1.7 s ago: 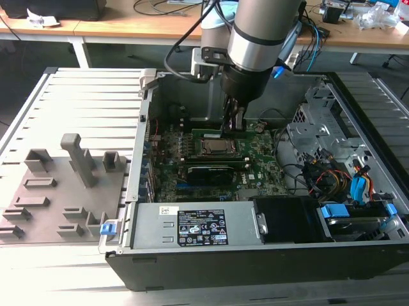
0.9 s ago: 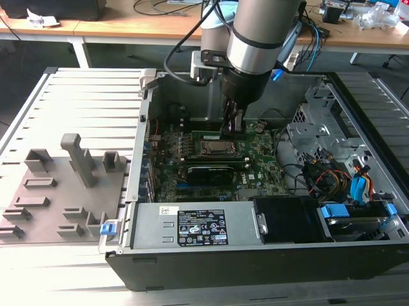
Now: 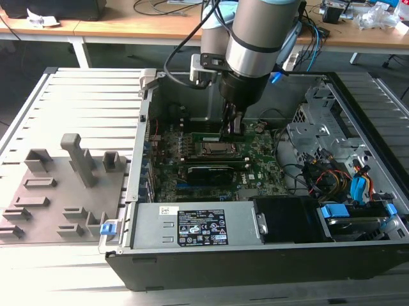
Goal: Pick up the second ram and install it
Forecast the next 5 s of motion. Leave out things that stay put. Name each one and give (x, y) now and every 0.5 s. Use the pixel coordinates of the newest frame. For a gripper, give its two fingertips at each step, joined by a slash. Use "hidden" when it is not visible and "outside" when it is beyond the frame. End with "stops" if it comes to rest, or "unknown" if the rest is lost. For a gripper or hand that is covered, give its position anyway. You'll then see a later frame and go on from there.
green RAM stick: (218, 138) (217, 141) (215, 144) (214, 145) (213, 146) (213, 148) (213, 151) (213, 154) stops
black robot gripper: (227, 138)/(227, 135) (226, 141)/(226, 138) (224, 144)/(224, 141) (222, 145)/(222, 142) (220, 146)/(220, 143) (220, 148)/(220, 145) (219, 151)/(219, 148) (219, 154)/(219, 151) stops

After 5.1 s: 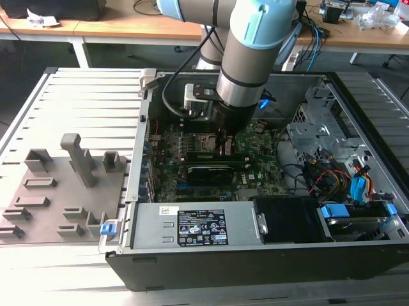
black robot gripper: (220, 156)/(220, 153) (220, 157)/(220, 154) (220, 158)/(220, 154) (220, 159)/(220, 154) (220, 154)/(222, 147) (220, 149)/(223, 142) (220, 146)/(224, 139) (221, 143)/(224, 136) (227, 144)/(231, 136) (242, 149)/(246, 142) (242, 153)/(245, 149)

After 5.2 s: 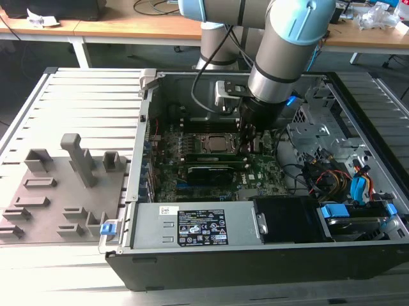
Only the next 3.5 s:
black robot gripper: (242, 155)/(244, 151) (240, 154)/(241, 150) (233, 153)/(234, 150) (220, 154)/(221, 151) (207, 155)/(208, 152) (206, 155)/(207, 152) (214, 152)/(216, 149) (216, 143)/(217, 140)

